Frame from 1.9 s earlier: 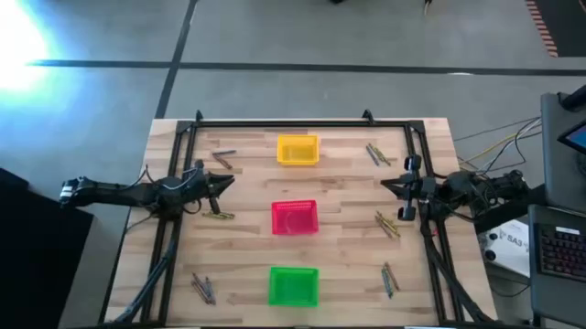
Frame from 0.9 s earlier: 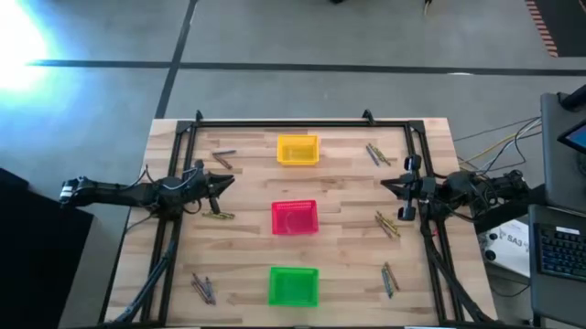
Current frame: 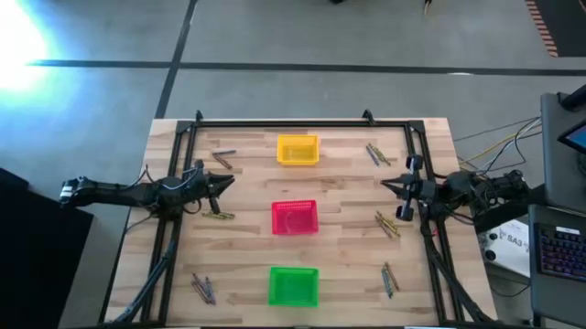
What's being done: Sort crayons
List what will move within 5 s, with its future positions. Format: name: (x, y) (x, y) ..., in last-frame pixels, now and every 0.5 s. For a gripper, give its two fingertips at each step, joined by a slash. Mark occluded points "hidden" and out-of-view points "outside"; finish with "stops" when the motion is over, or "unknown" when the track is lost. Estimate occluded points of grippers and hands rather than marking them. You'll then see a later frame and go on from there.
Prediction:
green crayon: (380, 154) (380, 154) (380, 154) (380, 154) (380, 154) hidden hidden hidden hidden hidden (310, 147)
robot's left gripper: (234, 177)/(235, 179) (234, 177)/(235, 179) (234, 177)/(235, 179) (229, 169)/(231, 171) (227, 164)/(229, 166) (230, 168)/(231, 170) (233, 171)/(234, 172) (235, 173)/(236, 174) (238, 173)/(239, 175) (242, 173)/(243, 175) (247, 176)/(249, 177)
robot's right gripper: (375, 186)/(375, 186) (387, 167)/(387, 167) (408, 133)/(408, 133) (359, 182)/(359, 182) (375, 161)/(377, 159) (382, 158)/(389, 154) (385, 163)/(389, 161) (386, 162)/(387, 161) (387, 157)/(387, 157) (336, 150)/(336, 150) (309, 149)/(310, 148)

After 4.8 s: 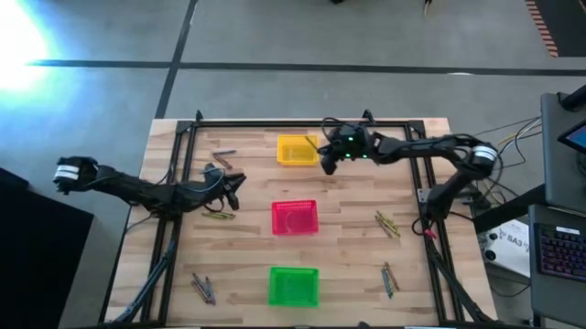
green crayon: (313, 145) (306, 149) (299, 152) stops
robot's left gripper: (245, 175)/(246, 177) (252, 178)/(254, 179) (255, 179)/(256, 180) (254, 179)/(255, 181) (264, 181)/(266, 182) stops
robot's right gripper: (317, 150)/(317, 150) (306, 148)/(309, 143) (336, 152)/(341, 146) (346, 151)/(350, 146) (354, 163)/(358, 159) (379, 192)/(382, 189) (378, 208)/(381, 205) (380, 216)/(382, 213) (378, 213)/(380, 209) (369, 208)/(372, 205) (374, 228)/(376, 224)

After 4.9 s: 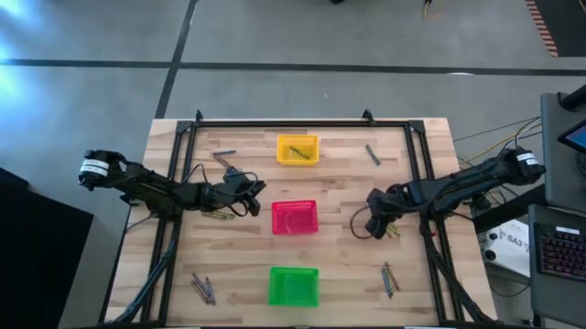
blue crayon: (386, 282) (386, 282) (386, 282) hidden hidden hidden hidden hidden (299, 218) stops
green crayon: (390, 277) (390, 277) hidden hidden hidden hidden (407, 280) stops
reddish brown crayon: (393, 276) (393, 276) hidden hidden hidden hidden (422, 276) stops
robot's left gripper: (264, 183)/(265, 184) (264, 180)/(266, 181) (268, 189)/(269, 191) (269, 202)/(269, 204) (268, 201)/(269, 203) (268, 201)/(269, 203) (268, 201)/(269, 203) (267, 199)/(268, 201) (258, 198)/(259, 199) (254, 200)/(255, 202) (239, 204)/(241, 206)
robot's right gripper: (372, 223)/(375, 220) (384, 251)/(387, 247) (380, 272)/(383, 268) (382, 280)/(385, 275) (385, 282)/(388, 278) (388, 277)/(392, 274) (381, 270)/(381, 270) (330, 223)/(330, 222) (294, 212)/(294, 211) (291, 211)/(292, 201) (305, 201)/(307, 192)

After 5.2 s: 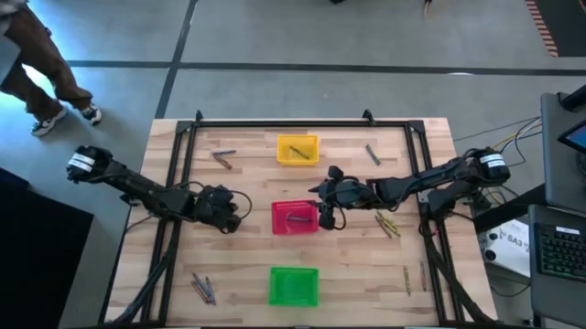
robot's left gripper: (236, 206)/(237, 207) (232, 215)/(234, 218) (223, 200)/(227, 207) (225, 207)/(226, 214) (222, 208)/(223, 214) (226, 212)/(226, 213) (241, 195)/(242, 195) (271, 188)/(271, 188) (283, 197)/(283, 197) (286, 199)/(286, 199) (253, 163)/(254, 163)
robot's right gripper: (306, 200)/(308, 191) (310, 203)/(312, 195) (310, 205)/(312, 197) (312, 206)/(314, 197) (312, 206)/(314, 197) (312, 208)/(314, 199) (306, 207)/(308, 199) (289, 193)/(291, 184) (276, 199)/(277, 190) (282, 190)/(283, 187) (291, 176)/(293, 172)

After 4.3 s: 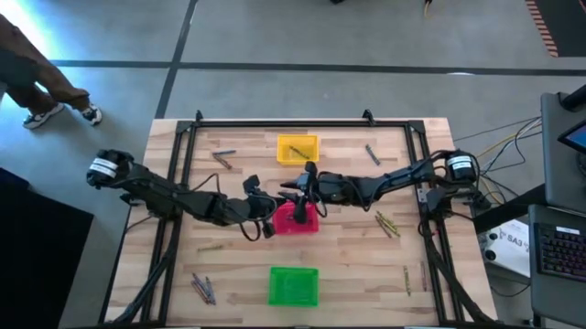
blue crayon: (223, 153) hidden hidden hidden hidden (223, 157) hidden (278, 151) (296, 156) (297, 159) (306, 146)
brown crayon: (222, 163) (222, 163) (222, 163) (222, 163) (222, 163) (232, 184) (232, 206) (229, 219) stops
reddish brown crayon: (223, 161) (223, 161) (223, 161) (223, 161) (223, 161) (231, 180) (230, 198) (227, 213) stops
robot's left gripper: (287, 199)/(287, 199) (272, 184)/(272, 184) (237, 151)/(240, 153) (229, 150)/(236, 154) (228, 150)/(233, 155) (231, 151)/(232, 151) (247, 146)/(247, 146) (280, 149)/(280, 149) (297, 154)/(297, 154) (297, 153)/(297, 153) (289, 146)/(292, 150)
robot's right gripper: (279, 191)/(281, 185) (287, 181)/(288, 179) (293, 175)/(295, 170) (295, 175)/(298, 169) (298, 177)/(299, 172) (299, 177)/(300, 174) (308, 176)/(309, 172) (298, 167)/(302, 155) (288, 166)/(293, 154) (290, 156)/(291, 153) (298, 138)/(299, 137)

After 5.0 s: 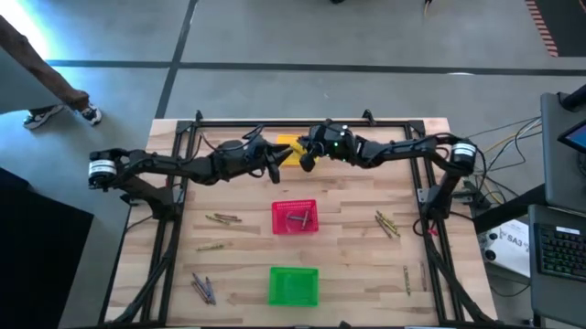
yellow crayon: (217, 219) (217, 219) (217, 219) (217, 219) (217, 219) (217, 219) (217, 220) (216, 225) (213, 229) stops
reddish brown crayon: (225, 216) hidden hidden hidden hidden hidden hidden hidden hidden hidden (283, 175)
robot's left gripper: (289, 146)/(292, 150) (285, 161)/(288, 167) (250, 203)/(253, 209) (242, 217)/(245, 223) (239, 219)/(241, 222) (227, 206)/(229, 210) (214, 210)/(216, 213) (222, 211)/(224, 215) (223, 212)/(224, 213) (236, 193)/(236, 193) (275, 177)/(275, 177)
robot's right gripper: (298, 138)/(299, 137) (297, 145)/(302, 137) (313, 141)/(317, 132) (328, 145)/(333, 135) (325, 147)/(330, 137) (321, 147)/(326, 137) (321, 147)/(325, 137) (321, 147)/(325, 137) (321, 147)/(325, 137) (319, 155)/(323, 146) (300, 180)/(299, 170)

